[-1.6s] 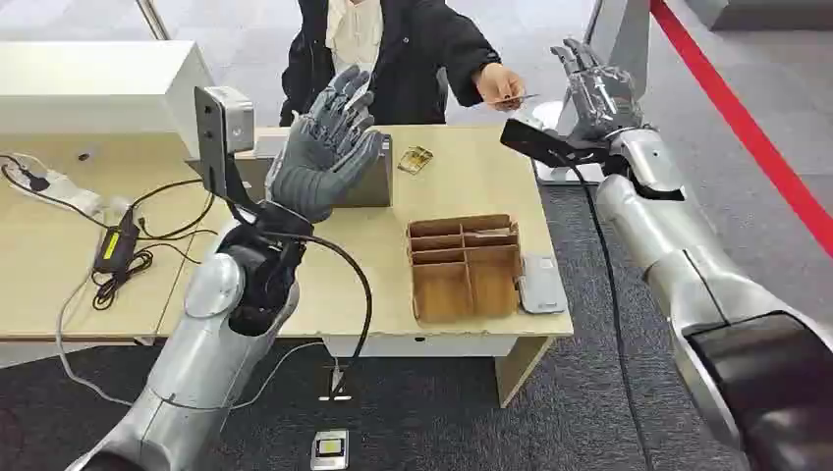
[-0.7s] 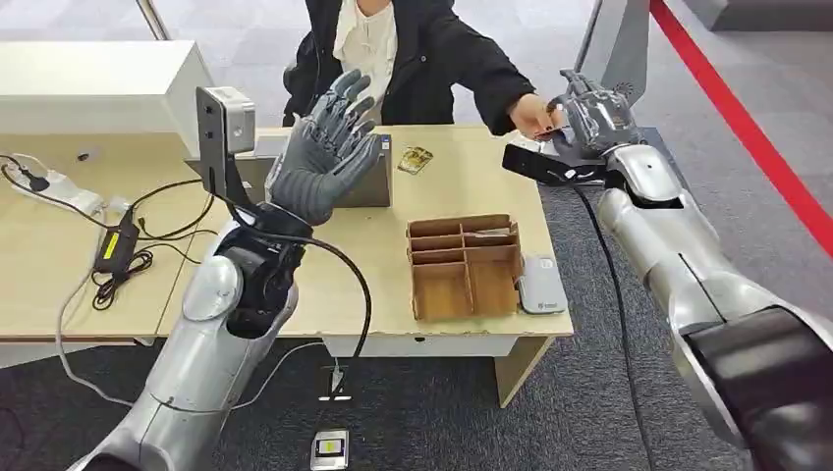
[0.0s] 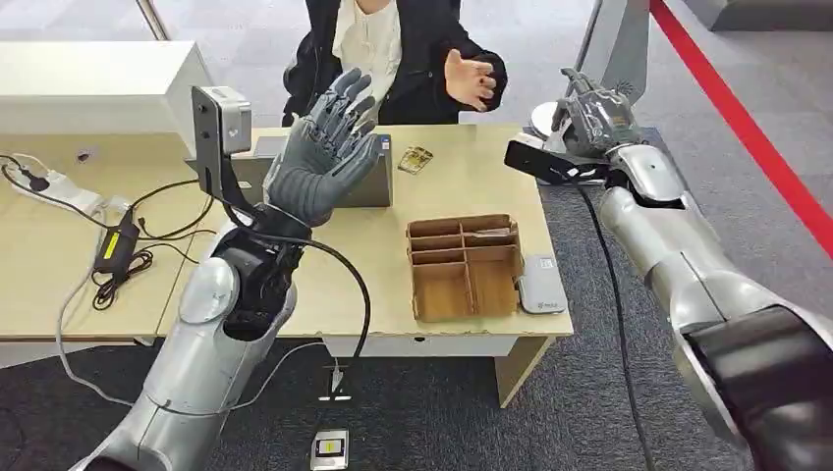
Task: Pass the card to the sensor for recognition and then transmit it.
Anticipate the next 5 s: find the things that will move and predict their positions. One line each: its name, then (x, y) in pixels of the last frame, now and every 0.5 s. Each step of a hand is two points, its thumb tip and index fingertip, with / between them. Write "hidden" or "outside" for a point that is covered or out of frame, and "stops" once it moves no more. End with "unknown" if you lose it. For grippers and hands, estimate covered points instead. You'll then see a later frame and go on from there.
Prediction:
printed picture card: (552, 137) (553, 158) (557, 193) (561, 240) (558, 264) (553, 273) (554, 278) (554, 277) (557, 256) (559, 210) (550, 168)
left robot hand: (375, 139)/(367, 78) (361, 143)/(350, 85) (351, 149)/(338, 92) (344, 153)/(331, 96) (341, 148)/(327, 93) (345, 139)/(332, 86) (354, 163)/(341, 103) (357, 167)/(344, 108) (363, 168)/(353, 107) (375, 164)/(367, 99) (390, 157)/(385, 88)
right robot hand: (554, 138)/(556, 122) (554, 161)/(552, 147) (559, 197)/(557, 184) (564, 243)/(563, 230) (561, 267)/(557, 253) (557, 276)/(554, 263) (561, 281)/(558, 271) (559, 280)/(556, 269) (560, 260)/(555, 246) (560, 215)/(555, 199) (551, 173)/(546, 158)
human hand on the left: outside outside outside outside outside (258, 60)/(249, 72) (346, 59)/(351, 69) (337, 57)/(337, 71) (326, 49)/(324, 62) (324, 45)/(321, 57) (323, 32)/(322, 47)
human hand on the right: (454, 53)/(492, 68) (395, 97)/(416, 105) (359, 124)/(369, 129) (357, 125)/(367, 130) (348, 111)/(353, 117) (328, 75)/(323, 86) (340, 69)/(327, 74) (337, 76)/(323, 81) (326, 68)/(313, 73) (346, 68)/(339, 77) (405, 74)/(411, 80)

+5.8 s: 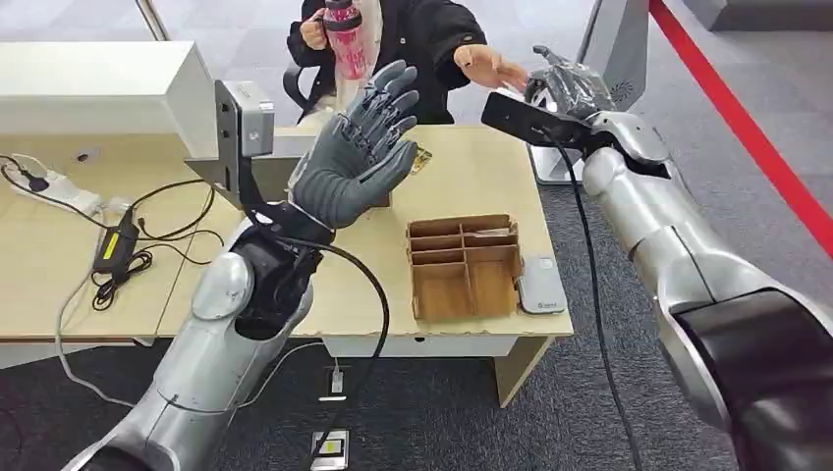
printed picture card: (535, 102) (521, 96) (513, 95) hidden hidden (411, 160) (411, 161) (411, 160) (415, 151) (422, 137) (421, 137)
left robot hand: (413, 146)/(413, 72) (420, 129)/(419, 59) (419, 130)/(418, 62) (418, 131)/(414, 64) (403, 140)/(396, 78) (392, 146)/(383, 87) (387, 146)/(377, 88) (385, 140)/(373, 84) (383, 140)/(372, 82) (383, 140)/(371, 83) (377, 130)/(366, 76)
right robot hand: (538, 107)/(531, 91) (528, 103)/(523, 90) (521, 102)/(515, 88) (510, 108)/(519, 52) (494, 114)/(523, 65) (490, 150)/(527, 101) (500, 209)/(520, 147) (501, 224)/(502, 153) (493, 238)/(490, 165) (480, 267)/(469, 194) (497, 251)/(495, 180)
human hand on the left: (323, 13)/(324, 31) (321, 18)/(320, 35) (320, 22)/(318, 39) (308, 16)/(308, 27) (302, 11)/(303, 22) (294, 9)/(296, 21) (287, 11)/(290, 23) stops
human hand on the right: (500, 82)/(526, 86) (505, 92)/(519, 91) (497, 90)/(510, 90) (480, 88)/(498, 88) (433, 124)/(450, 132) (405, 147)/(418, 157) (405, 148)/(416, 156) (405, 148)/(417, 155) (407, 142)/(421, 147) (410, 130)/(429, 133) (409, 129)/(429, 132)

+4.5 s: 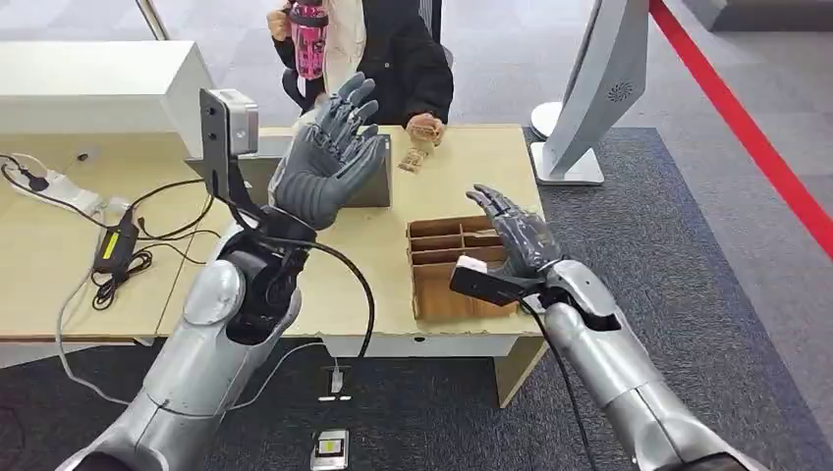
printed picture card: (422, 137) (421, 137) (419, 139) (415, 147) (411, 156) stops
thin pale card: (492, 233) (492, 233) (492, 233) (492, 233) (492, 233) (492, 234) (492, 236) (493, 229) (500, 181) (506, 134) (502, 109)
left robot hand: (383, 140)/(371, 83) (377, 130)/(366, 76) (377, 125)/(366, 73) (382, 129)/(371, 74) (385, 131)/(375, 74) (389, 138)/(380, 79) (393, 148)/(384, 87) (396, 156)/(387, 93) (401, 155)/(392, 91) (405, 155)/(396, 88) (421, 155)/(413, 88)
right robot hand: (480, 267)/(469, 194) (497, 251)/(495, 180) (508, 247)/(512, 178) (508, 256)/(515, 188) (504, 254)/(511, 185) (499, 249)/(503, 192) (495, 246)/(496, 211) (493, 234)/(492, 217) (503, 187)/(501, 168) (513, 140)/(509, 118) (508, 118)/(505, 95)
human hand on the right: (410, 130)/(429, 133) (409, 129)/(429, 132) (408, 131)/(427, 135) (405, 140)/(419, 145) (404, 148)/(415, 154) (404, 150)/(415, 157) (404, 150)/(413, 157) (407, 145)/(417, 151) (419, 113)/(442, 126) (431, 82)/(466, 100) (466, 92)/(493, 100)

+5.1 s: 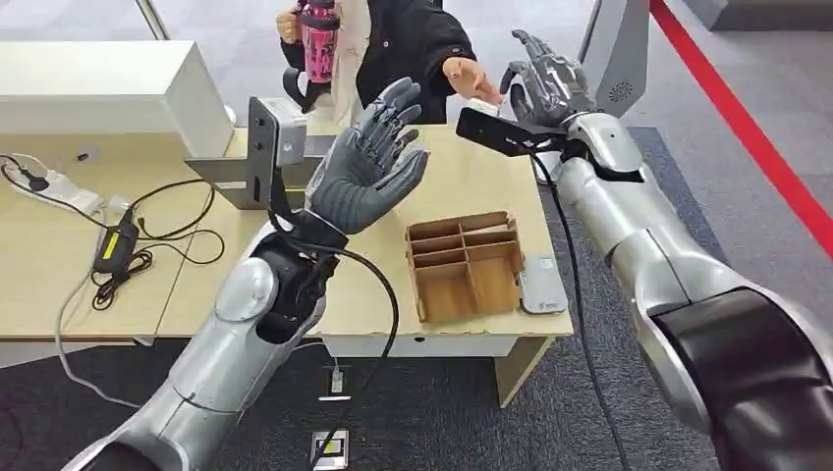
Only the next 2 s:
thin pale card: (501, 104) (516, 103) (518, 104) (471, 116) (424, 127)
left robot hand: (424, 155)/(416, 88) (432, 152)/(427, 85) (437, 149)/(433, 82) (429, 146)/(422, 81) (420, 143)/(411, 81)
right robot hand: (508, 113)/(504, 90) (523, 110)/(519, 91) (532, 107)/(533, 91) (519, 100)/(540, 82) (505, 94)/(548, 73)
human hand on the right: (472, 94)/(498, 100) (494, 96)/(514, 98) (504, 99)/(518, 100) (465, 107)/(472, 118) (427, 115)/(427, 135)

